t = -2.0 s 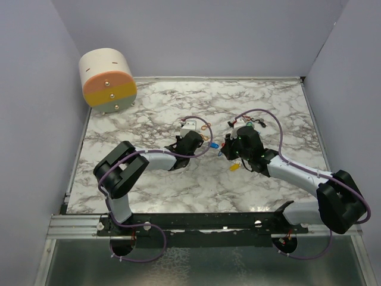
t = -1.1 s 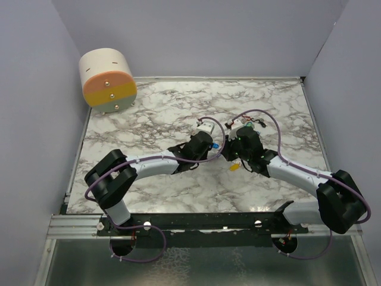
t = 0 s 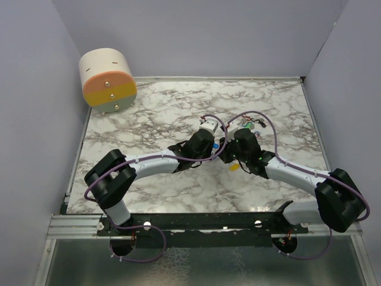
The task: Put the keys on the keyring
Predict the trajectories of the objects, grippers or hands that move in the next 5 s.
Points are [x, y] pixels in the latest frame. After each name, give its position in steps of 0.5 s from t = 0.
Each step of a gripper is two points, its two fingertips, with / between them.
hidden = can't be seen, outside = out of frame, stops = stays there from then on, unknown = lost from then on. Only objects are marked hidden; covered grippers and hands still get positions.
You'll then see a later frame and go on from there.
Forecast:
blue-framed tag key: [215, 157] [214, 157] [214, 157] [214, 157] [214, 157] [214, 158] [214, 158] [214, 159] [221, 157] hidden [246, 136]
light blue carabiner: hidden hidden hidden hidden hidden hidden hidden hidden [221, 157] hidden [241, 127]
robot's left gripper: [211, 149]/[211, 149] [213, 148]/[213, 148] [213, 149]/[213, 149] [212, 150]/[212, 151] [212, 151]/[212, 151] [213, 150]/[213, 150] [213, 150]/[213, 150] [212, 146]/[214, 147] [196, 141]/[212, 145] [185, 142]/[204, 145] [185, 144]/[204, 147]
robot's right gripper: [215, 153]/[216, 153] [215, 154]/[215, 153] [215, 154]/[215, 154] [215, 154]/[215, 153] [215, 154]/[215, 154] [215, 155]/[215, 155] [214, 155]/[215, 155] [214, 156]/[214, 155] [217, 154]/[218, 154] [234, 128]/[235, 128] [243, 120]/[253, 121]

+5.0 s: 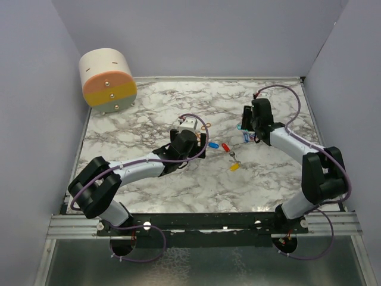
yellow tag key: [236, 166] [236, 166] [236, 166] [236, 166] [236, 166] [236, 166] [236, 166] [236, 165] [236, 164] [239, 159] [243, 145]
robot's right gripper: [243, 123]/[253, 124] [241, 149]/[249, 151] [239, 159]/[246, 162] [238, 165]/[245, 168] [237, 165]/[244, 169] [236, 164]/[242, 167] [237, 163]/[242, 165] [240, 162]/[242, 164] [241, 162]/[242, 163] [244, 159]/[244, 159] [244, 141]/[244, 141]

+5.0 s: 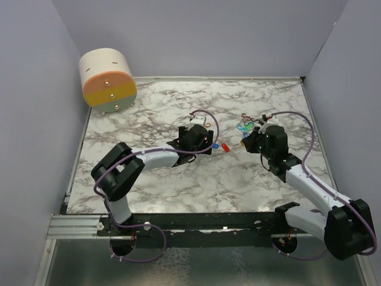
yellow tag key: [243, 144] [239, 145] [239, 144] [240, 145] [239, 145] [239, 145] [240, 145] [237, 146] [231, 151] [225, 155] [223, 156]
robot's left gripper: [190, 142]/[209, 145] [187, 143]/[204, 146] [185, 138]/[202, 139] [182, 135]/[198, 136] [180, 137]/[195, 138] [185, 137]/[195, 138] [188, 137]/[195, 137] [193, 137]/[193, 137] [196, 144]/[197, 144] [211, 147]/[212, 148] [214, 149]/[214, 149]
robot's right gripper: [243, 140]/[244, 140] [243, 139]/[243, 139] [243, 140]/[243, 140] [243, 141]/[243, 141] [243, 141]/[243, 141] [242, 141]/[243, 141] [242, 141]/[243, 141] [242, 141]/[242, 141] [231, 148]/[232, 148] [225, 152]/[225, 152] [224, 153]/[224, 153]

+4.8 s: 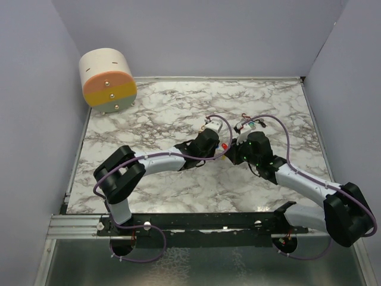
robot's left gripper: [213, 149]/[213, 149] [218, 147]/[218, 147] [220, 149]/[220, 149] stops

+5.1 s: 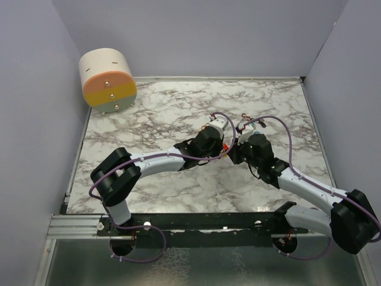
yellow tag key: [224, 155] [223, 155] [223, 155] [223, 155] [223, 156] [226, 151] [235, 143] [247, 146] hidden hidden hidden
orange carabiner: [223, 153] [224, 153] [224, 153] [224, 153] [225, 151] [226, 150] [230, 141] hidden hidden hidden hidden
robot's left gripper: [222, 147]/[222, 147] [222, 147]/[223, 148] [222, 147]/[223, 148] [222, 146]/[222, 146] [217, 141]/[223, 144] [198, 136]/[212, 138] [189, 139]/[208, 142] [189, 139]/[208, 142] [185, 143]/[204, 145] stops
robot's right gripper: [226, 151]/[226, 150] [224, 151]/[225, 151] [223, 152]/[224, 152] [223, 153]/[224, 153] [223, 152]/[224, 152] [227, 148]/[228, 148] [238, 135]/[239, 135] [242, 132]/[254, 133] [222, 145]/[233, 143] [223, 145]/[233, 144] [225, 148]/[234, 146]

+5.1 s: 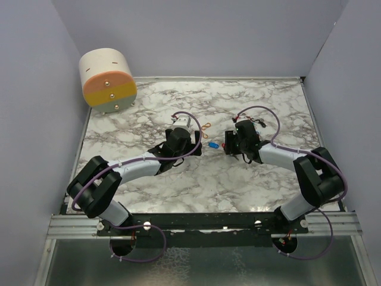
robot's left gripper: [182, 143]/[201, 144] [181, 143]/[200, 144] [181, 143]/[200, 144] [180, 143]/[199, 144] [181, 143]/[200, 144] [184, 140]/[202, 141] [187, 137]/[205, 139] [194, 134]/[210, 135] [199, 133]/[213, 134] [202, 132]/[214, 132] [200, 133]/[210, 134]
robot's right gripper: [224, 148]/[233, 147] [224, 151]/[231, 150] [226, 152]/[229, 151] [228, 153]/[228, 152] [229, 144]/[230, 144] stops

